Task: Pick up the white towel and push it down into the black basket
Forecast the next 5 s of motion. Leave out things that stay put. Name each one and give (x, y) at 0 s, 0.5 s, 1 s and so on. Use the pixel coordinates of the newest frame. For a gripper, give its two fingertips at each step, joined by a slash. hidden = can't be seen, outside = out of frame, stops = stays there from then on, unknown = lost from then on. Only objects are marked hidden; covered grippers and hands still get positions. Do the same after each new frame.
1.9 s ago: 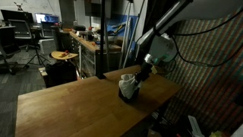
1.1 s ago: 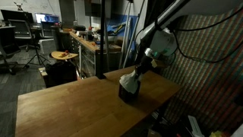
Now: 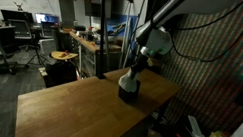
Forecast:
white towel: (128, 81) (127, 81) (126, 83) (124, 83) (121, 83) (118, 84) stops
black basket: (129, 91) (128, 91) (128, 91) (126, 90) (124, 90) (121, 91) stops
gripper: (133, 77)/(132, 77) (131, 77)/(131, 77) (128, 80)/(127, 80) (125, 80)/(125, 80) (123, 81)/(122, 82) (119, 86)/(118, 86) (118, 88)/(117, 88) (118, 88)/(117, 88) (121, 87)/(116, 87) (122, 86)/(117, 86) (120, 85)/(119, 85)

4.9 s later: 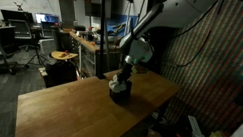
gripper: (120, 85)/(119, 85) (120, 84)/(119, 84) (123, 83)/(118, 84) (126, 81)/(118, 82) (128, 76)/(121, 77) (127, 72)/(123, 72) (123, 70)/(123, 70) (121, 72)/(121, 72) (119, 75)/(119, 75) (119, 77)/(119, 77) (120, 81)/(120, 81)

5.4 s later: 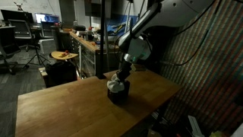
gripper: (119, 83)/(119, 84) (120, 86)/(120, 86) (120, 88)/(120, 88) (120, 91)/(120, 91) (119, 93)/(119, 93) (120, 92)/(119, 92) (123, 87)/(123, 87) (126, 81)/(126, 81) (127, 75)/(126, 75) (129, 73)/(123, 73) (126, 72)/(118, 72)

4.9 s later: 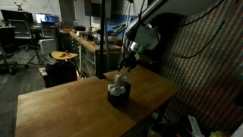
gripper: (128, 72)/(119, 71) (123, 76)/(115, 75) (122, 79)/(113, 79) (119, 81)/(113, 81) (116, 82)/(115, 82) (116, 82)/(115, 82) (116, 79)/(116, 79) (116, 79)/(115, 79) (113, 79)/(113, 79) stops

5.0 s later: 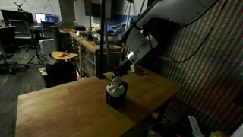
white towel: (116, 87) (116, 87) (115, 88) (114, 90) (113, 92) (114, 91) (114, 91) (114, 91) (114, 92) (115, 94) (116, 96)
black basket: (117, 95) (117, 95) (117, 95) (116, 96) (115, 98) (115, 98) (115, 98) (115, 98) (115, 99) (116, 100) (117, 102)
gripper: (113, 79)/(113, 79) (114, 79)/(113, 79) (114, 81)/(113, 81) (113, 85)/(112, 85) (113, 85)/(112, 85) (113, 82)/(113, 81) (113, 81)/(113, 81) (114, 82)/(113, 82) (115, 86)/(114, 85) (115, 90)/(114, 90) (117, 92)/(116, 91)

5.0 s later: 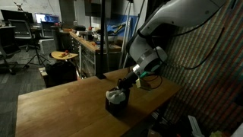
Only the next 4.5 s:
white towel: (116, 96) (125, 96) (132, 97) (134, 93) stops
black basket: (117, 102) (124, 102) (131, 101) stops
gripper: (117, 92)/(116, 91) (125, 95)/(124, 95) (131, 95)/(130, 95) (130, 85)/(130, 86) (131, 83)/(128, 86) (131, 83)/(128, 86) (132, 82)/(128, 87) (134, 79)/(127, 85) (131, 80)/(126, 84) (129, 81)/(128, 82)

